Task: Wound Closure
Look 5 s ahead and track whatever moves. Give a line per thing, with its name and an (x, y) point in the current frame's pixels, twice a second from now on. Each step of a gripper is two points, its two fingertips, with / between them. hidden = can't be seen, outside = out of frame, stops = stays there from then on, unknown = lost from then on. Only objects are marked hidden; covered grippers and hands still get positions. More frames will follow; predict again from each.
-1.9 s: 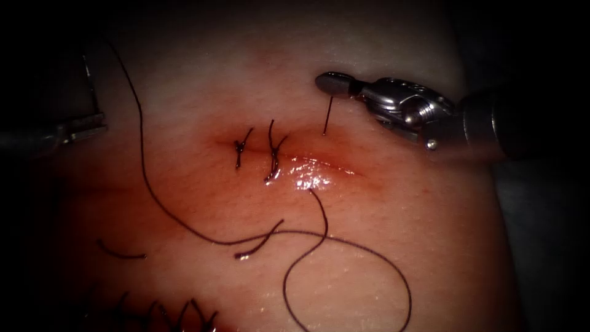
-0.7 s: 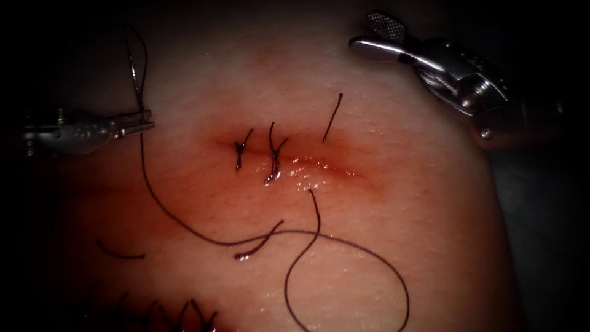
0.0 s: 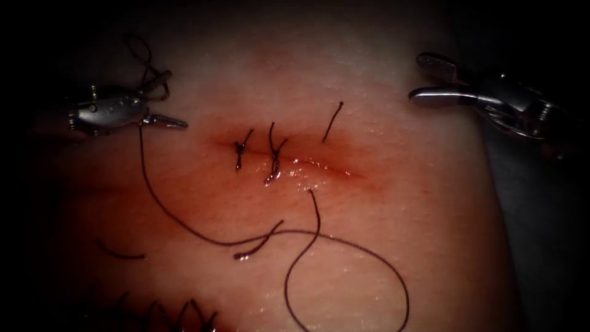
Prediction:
black suture thread: (258, 221) (258, 221) (258, 221) (258, 221) (258, 221) (251, 201) (243, 183) (234, 169) (227, 159) (232, 164) (238, 168)
left gripper: (170, 73)/(187, 125) (112, 89)/(126, 162) (175, 130)/(183, 192) (237, 171)/(241, 223) (300, 212)/(298, 253) (236, 190)/(236, 211) (198, 164)/(200, 174) (201, 134)/(204, 144) (207, 122)/(209, 131) (221, 177)/(224, 187) (236, 232)/(239, 243)
right gripper: (418, 58)/(409, 96) (431, 72)/(419, 113) (425, 81)/(413, 122) (419, 90)/(407, 132) (413, 99)/(401, 141) (407, 111)/(395, 156) (367, 131)/(358, 171) (277, 162)/(273, 184) (210, 179)/(208, 191) (234, 138)/(222, 170) (258, 98)/(237, 149)

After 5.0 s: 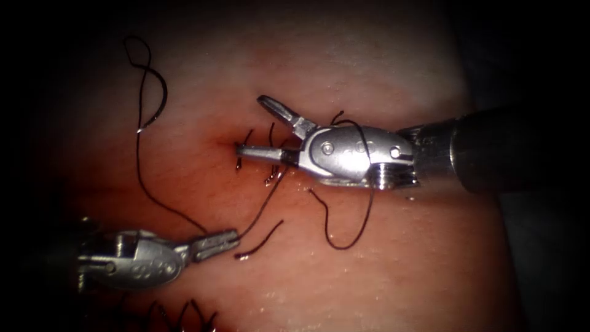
black suture thread: (238, 168) (236, 161) (238, 149) (239, 149) (236, 150) (239, 158) (241, 155) (239, 147) (236, 139) (235, 123) (235, 97)
left gripper: (236, 232)/(239, 243) (240, 173)/(242, 184) (277, 95)/(278, 106) (276, 123)/(277, 132) (272, 190)/(273, 198) (287, 220)/(288, 228) (296, 195)/(297, 203) (286, 151)/(287, 160) (276, 107)/(277, 116) (270, 81)/(271, 90) outside
right gripper: (258, 98)/(237, 149) (251, 152)/(243, 204) (257, 180)/(258, 232) (266, 173)/(265, 229) (294, 146)/(278, 197) (320, 132)/(291, 170) (338, 141)/(311, 175) (330, 140)/(310, 163) (321, 138)/(310, 151) (316, 145)/(310, 151) (317, 163)/(310, 169)

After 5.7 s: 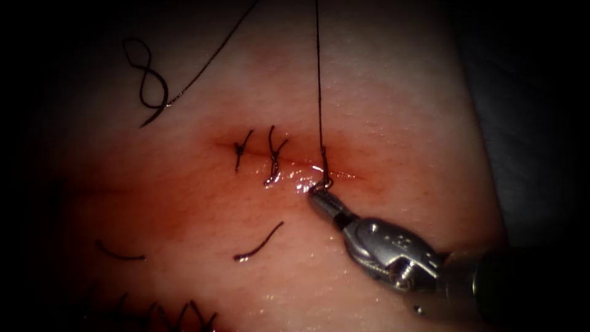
black suture thread: (235, 60) (235, 60) (235, 60) (239, 68) (240, 74) (245, 77) (260, 87) (265, 96) (258, 113) (255, 126) (257, 132)
curved suture needle: (158, 97) (158, 95) (158, 93) (163, 90) (166, 88) stops
left gripper: outside outside outside outside outside outside (253, 3)/(254, 9) (227, 45)/(228, 53) (205, 112)/(207, 121) (219, 158)/(220, 168) (245, 183)/(246, 192)
right gripper: (317, 188)/(310, 195) (311, 194)/(303, 200) (304, 199)/(297, 206) (294, 228)/(285, 235) (285, 243)/(276, 249) (292, 245)/(277, 262) (313, 246)/(285, 288) (318, 214)/(303, 239) (308, 171)/(305, 178) (285, 141)/(281, 150) (256, 128)/(254, 137)

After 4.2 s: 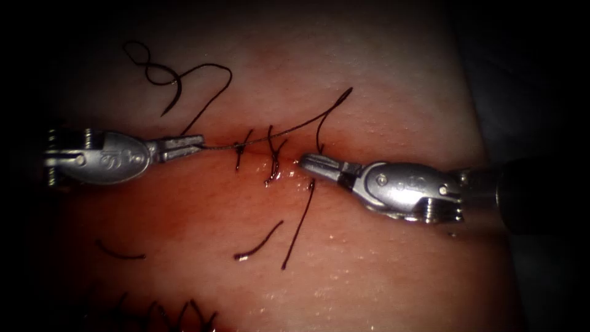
black suture thread: (254, 122) (256, 128) (257, 133) (257, 138) (255, 143) (253, 148) (252, 150) (250, 152) (243, 160) (225, 192) (203, 208)
curved suture needle: (168, 86) (168, 86) (168, 86) (168, 86) (168, 86) (168, 86) (168, 86) (168, 86) (168, 86) (169, 87) (186, 88)
left gripper: (203, 138)/(204, 148) (229, 172)/(230, 181) (256, 179)/(257, 188) (266, 175)/(267, 184) (264, 175)/(265, 184) (262, 176)/(263, 185) (259, 179)/(259, 188) (253, 194)/(254, 204) (233, 239)/(234, 249) (193, 302)/(191, 312) outside
right gripper: (303, 157)/(300, 164) (272, 131)/(269, 140) (248, 141)/(247, 152) (248, 172)/(256, 190) (261, 199)/(284, 229) (272, 224)/(307, 263) (276, 241)/(307, 272) (287, 248)/(293, 257) (301, 197)/(307, 204) (321, 151)/(327, 159) (324, 134)/(329, 142)

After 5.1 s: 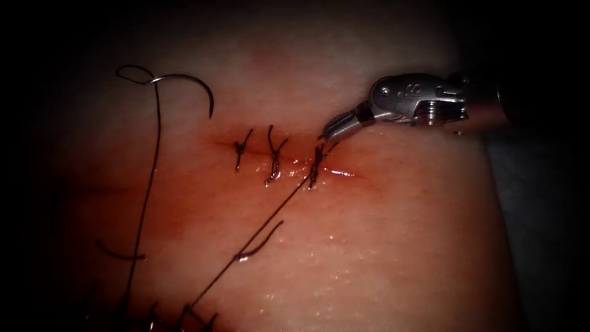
black suture thread: (198, 210) (195, 214) (195, 218) (197, 218) (209, 200) (224, 174) (237, 150) (243, 143) (245, 146) (246, 150) (248, 153)
short black thread offcut: (120, 252) (118, 255) (113, 265) stops
left gripper: outside outside outside outside (245, 232)/(240, 247) (263, 192)/(258, 207) (293, 125)/(288, 139) (299, 93)/(295, 107) (292, 98)/(288, 108) (294, 147)/(290, 157) (296, 188)/(292, 196)
right gripper: (324, 132)/(328, 140) (324, 108)/(328, 117) (331, 105)/(335, 114) (328, 96)/(334, 126) (373, 68)/(375, 113) (364, 79)/(363, 114) (296, 121)/(294, 137) (262, 147)/(260, 157) (259, 153)/(254, 165) (289, 117)/(268, 139) (322, 94)/(287, 121)

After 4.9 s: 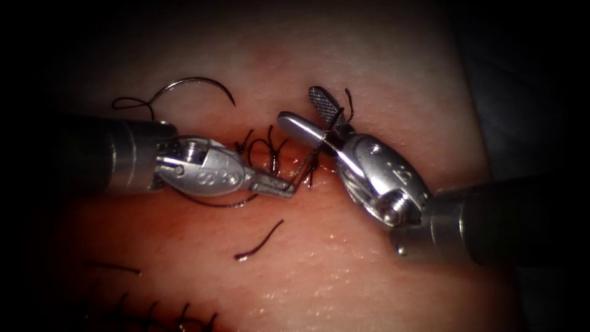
black suture thread: (247, 152) (251, 155) (254, 155) (252, 155) (250, 155) (249, 153) (247, 134) (248, 97) (254, 97) (258, 100) (258, 103)
left gripper: (295, 187)/(291, 196) (298, 189)/(295, 198) (304, 188)/(301, 197) (301, 186)/(298, 195) (297, 184)/(294, 193) (287, 129)/(284, 138) (292, 60)/(290, 68) outside outside outside outside
right gripper: (313, 88)/(279, 117) (355, 121)/(320, 138) (358, 115)/(329, 131) (344, 118)/(326, 130) (331, 121)/(322, 129) (326, 129)/(320, 134) (326, 139)/(320, 145) (321, 159)/(315, 167) (314, 177)/(308, 184) (310, 183)/(298, 196) (313, 194)/(280, 227)

